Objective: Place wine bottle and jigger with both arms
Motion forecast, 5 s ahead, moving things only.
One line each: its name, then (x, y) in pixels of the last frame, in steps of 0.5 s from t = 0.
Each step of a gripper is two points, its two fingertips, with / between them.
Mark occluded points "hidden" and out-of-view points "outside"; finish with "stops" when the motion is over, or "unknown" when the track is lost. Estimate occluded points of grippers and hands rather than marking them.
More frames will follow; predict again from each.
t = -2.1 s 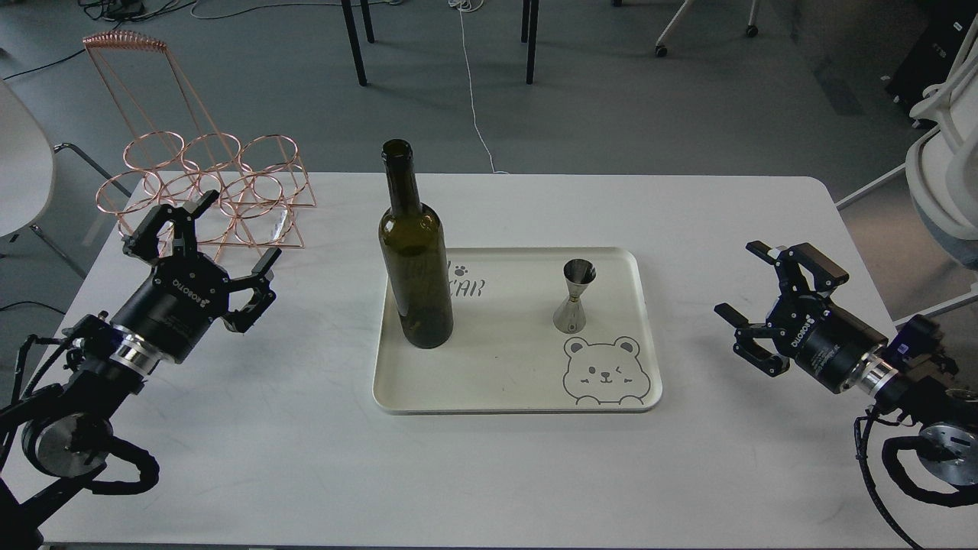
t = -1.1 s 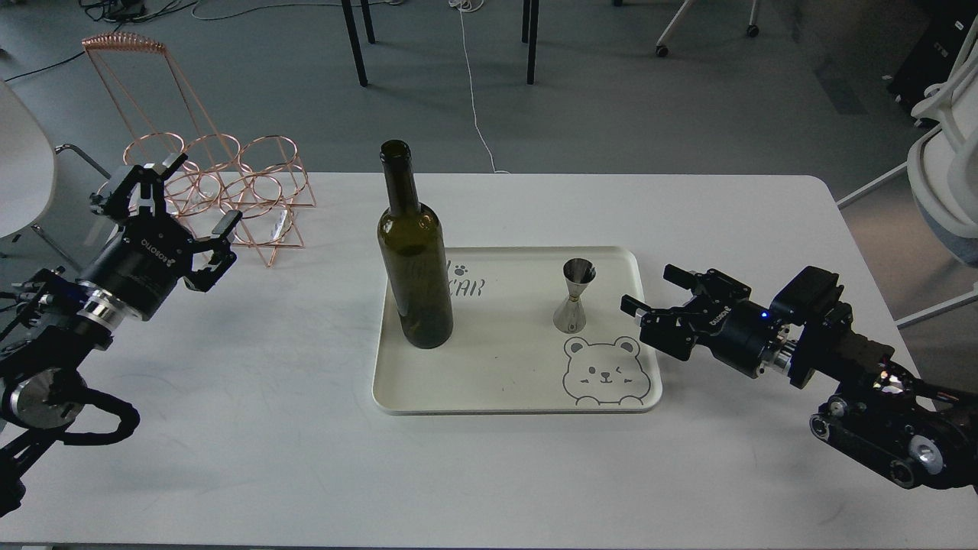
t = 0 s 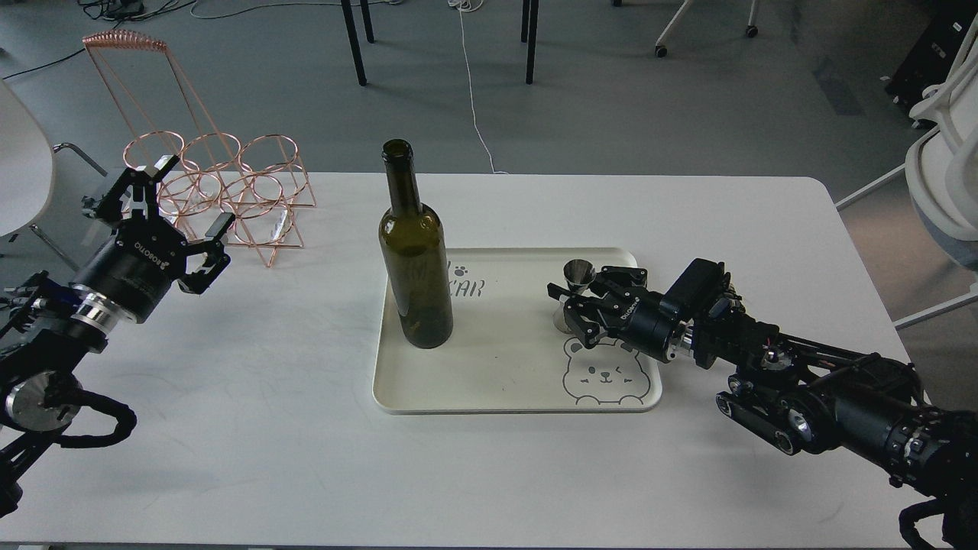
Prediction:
steel jigger: (575, 296) (639, 288) (712, 293) (785, 298) (777, 297) stops
robot's left gripper: (170, 157)/(226, 209) (173, 157)/(229, 210) (177, 158)/(233, 210) (182, 159)/(238, 211) (183, 159)/(238, 211) (194, 164)/(244, 217) (213, 176)/(244, 230) (270, 197)/(257, 228) (304, 161)/(264, 144) (387, 172)/(345, 130) (438, 190)/(400, 151)
robot's right gripper: (553, 287)/(558, 283) (645, 215)/(651, 211) (754, 276)/(761, 274) (757, 278)/(771, 274) (749, 280)/(781, 272) (767, 305)/(815, 292) (879, 270)/(917, 289) (961, 120)/(899, 189) (960, 143)/(891, 205) (967, 155)/(899, 216) (970, 158)/(903, 218)

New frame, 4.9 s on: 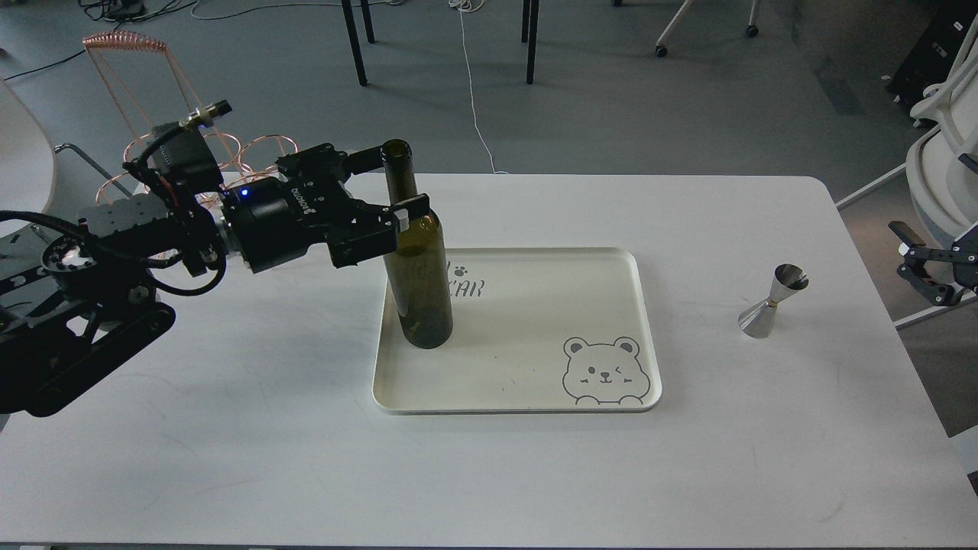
dark green wine bottle: (416, 255) (416, 255) (397, 223) (255, 85) (220, 88) (200, 90) (211, 101) (218, 108) (226, 123) (234, 138) (236, 156)
robot's left gripper: (433, 194)/(394, 154) (457, 169)/(444, 155) (418, 106)/(415, 102) outside outside outside outside outside outside (221, 12)/(212, 10) (217, 37)/(203, 35)
robot's right gripper: (969, 158)/(902, 218) (970, 165)/(904, 225) (972, 165)/(906, 225) (972, 167)/(906, 227) (971, 168)/(905, 228) (970, 168)/(905, 228) (976, 169)/(910, 229) stops

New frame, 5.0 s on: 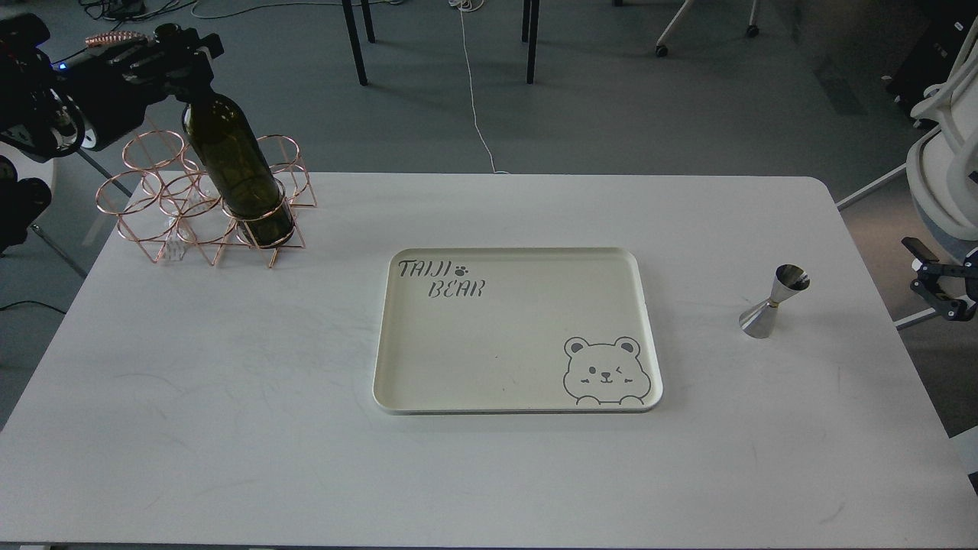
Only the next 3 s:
robot's left gripper: (217, 37)/(203, 34) (226, 59)/(210, 56) (233, 65)/(207, 61) (241, 69)/(187, 61) (218, 59)/(163, 50) (212, 68)/(179, 85) (286, 82)/(310, 142)
robot's right gripper: (976, 175)/(913, 235) (976, 176)/(913, 236) (976, 179)/(912, 238) (976, 179)/(912, 238) (976, 178)/(913, 237) (976, 179)/(913, 238) (932, 181)/(869, 237)

